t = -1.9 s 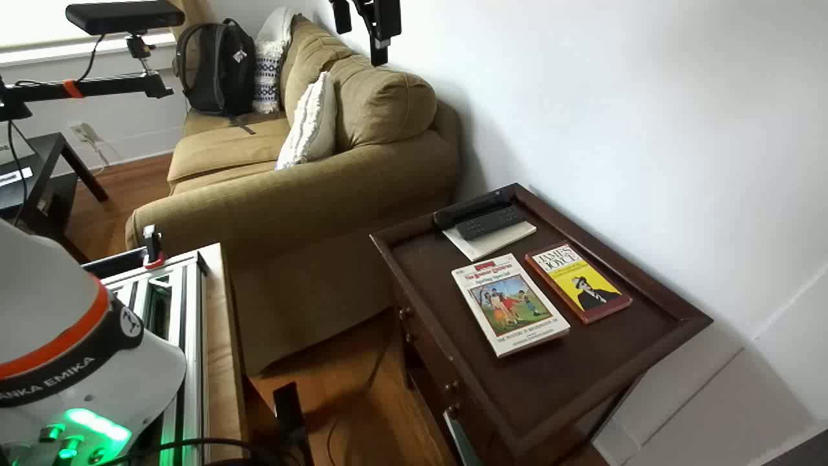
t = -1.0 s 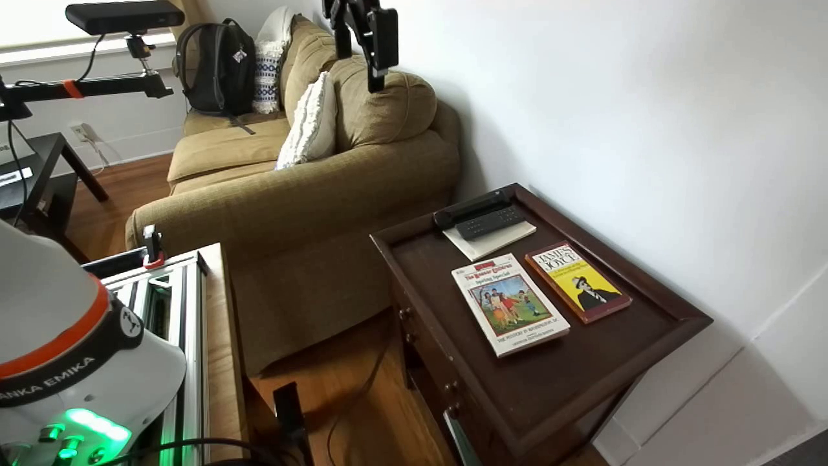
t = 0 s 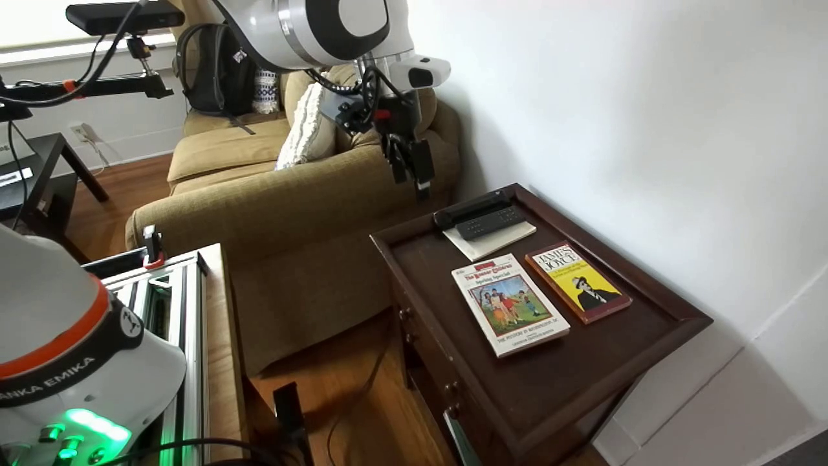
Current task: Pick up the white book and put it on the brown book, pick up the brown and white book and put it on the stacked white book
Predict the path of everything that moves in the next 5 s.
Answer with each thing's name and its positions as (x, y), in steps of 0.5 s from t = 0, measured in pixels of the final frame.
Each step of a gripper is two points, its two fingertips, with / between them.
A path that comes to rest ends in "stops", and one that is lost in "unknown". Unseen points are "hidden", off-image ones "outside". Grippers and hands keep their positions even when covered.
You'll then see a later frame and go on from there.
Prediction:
white illustrated book: (510, 304) (510, 304) (510, 304) (510, 304) (510, 304) (510, 304) (510, 304) (511, 304) (513, 305) (519, 306) (527, 307)
gripper: (425, 199)/(403, 183) (430, 213)/(408, 199) (441, 232)/(420, 218) (449, 258)/(428, 246) (458, 267)/(437, 256) (464, 275)/(442, 266) (471, 281)/(449, 273) (471, 284)/(460, 280) (472, 280)/(463, 277) (475, 275)/(468, 273) (486, 271)/(481, 271)

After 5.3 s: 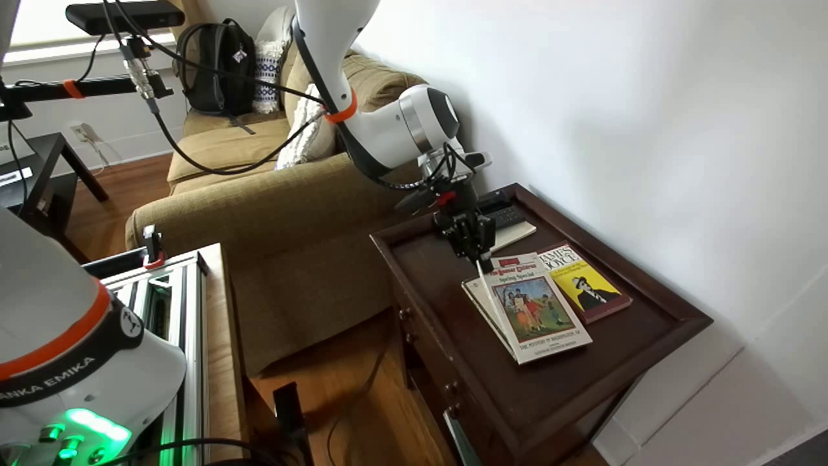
white illustrated book: (533, 307) (541, 303) (549, 298) (558, 293) (567, 287) (572, 283) (579, 277) (578, 267) (578, 263) (580, 267) (582, 271)
gripper: (490, 270)/(485, 270) (499, 264)/(494, 266) (506, 257)/(501, 260) (517, 255)/(512, 258) (524, 248)/(519, 253) (527, 243)/(522, 247) (533, 238)/(529, 243) (531, 229)/(527, 234) (534, 231)/(530, 235) (536, 237)/(531, 241) (539, 240)/(534, 244)

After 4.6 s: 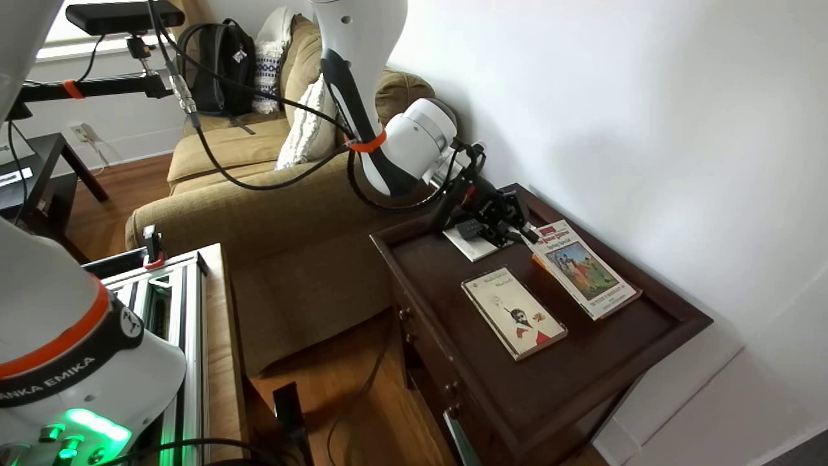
gripper: (537, 238)/(532, 242) (538, 241)/(534, 245) (540, 244)/(535, 248) (545, 240)/(533, 249) (544, 212)/(518, 234) (525, 214)/(497, 226) (503, 246)/(478, 245) (487, 275)/(464, 266) (489, 286)/(464, 275) (491, 292)/(469, 284) (493, 293)/(482, 290)

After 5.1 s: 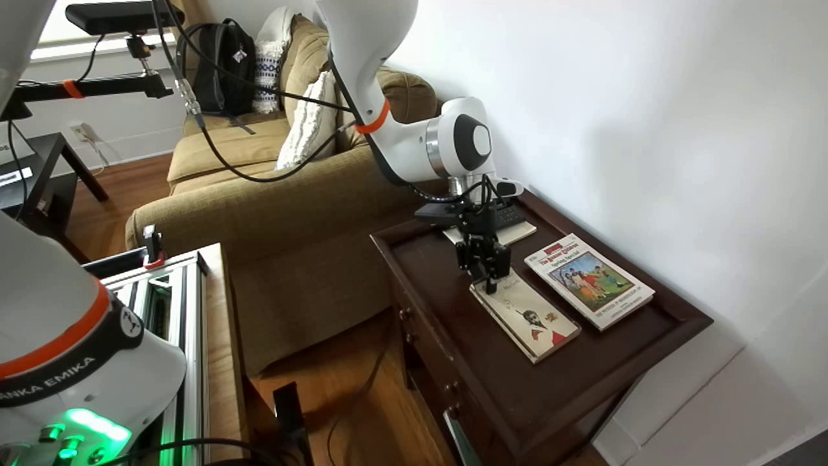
brown and white book: (524, 312) (529, 312) (533, 312) (540, 315) (549, 316) (569, 303) (583, 291) (588, 278) (593, 266) stops
gripper: (493, 293)/(484, 290) (496, 295)/(491, 293) (499, 292)/(495, 291) (502, 292)/(498, 292) (519, 288)/(515, 289) (536, 276)/(533, 277) (550, 260)/(546, 262) (555, 238)/(551, 240) (561, 241)/(557, 242) stops

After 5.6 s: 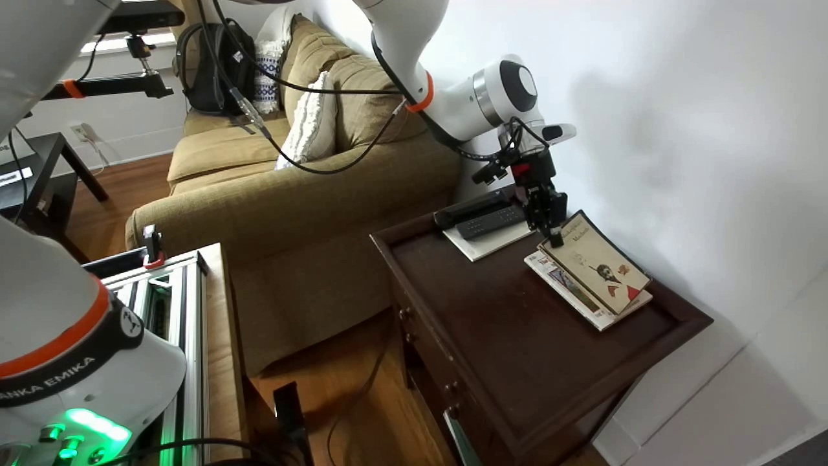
brown and white book: (595, 263) (595, 265) (595, 269) (605, 289) stops
gripper: (560, 246)/(557, 246) (557, 249)/(555, 249) (556, 250)/(554, 249) (559, 245)/(548, 241) (564, 228)/(546, 220) (569, 237)/(551, 230) (580, 257)/(576, 255) (569, 268)/(569, 268) (556, 272)/(556, 272) (556, 272)/(556, 272) (556, 264)/(556, 264)

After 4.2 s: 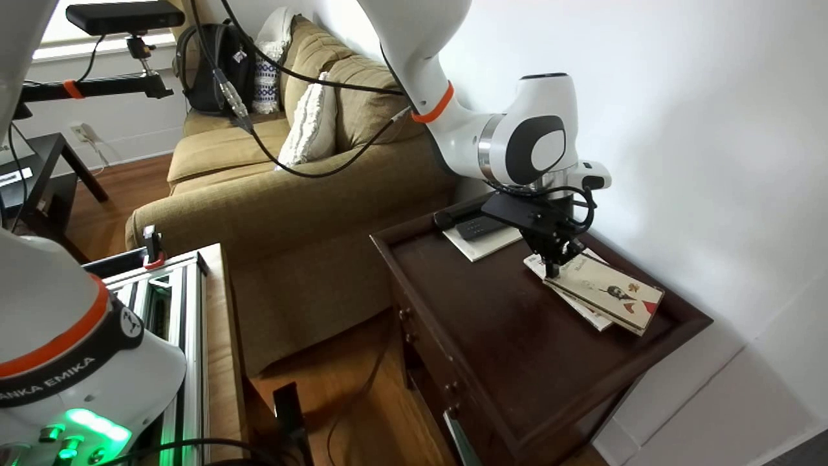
gripper: (554, 275)/(554, 275) (558, 269)/(557, 268) (558, 262)/(558, 262) (575, 258)/(574, 258) (590, 279)/(589, 279) (587, 280)/(587, 279) (580, 270)/(579, 270) (575, 268)/(575, 268) (577, 268)/(572, 264) (587, 254)/(564, 237) (587, 241)/(554, 221)

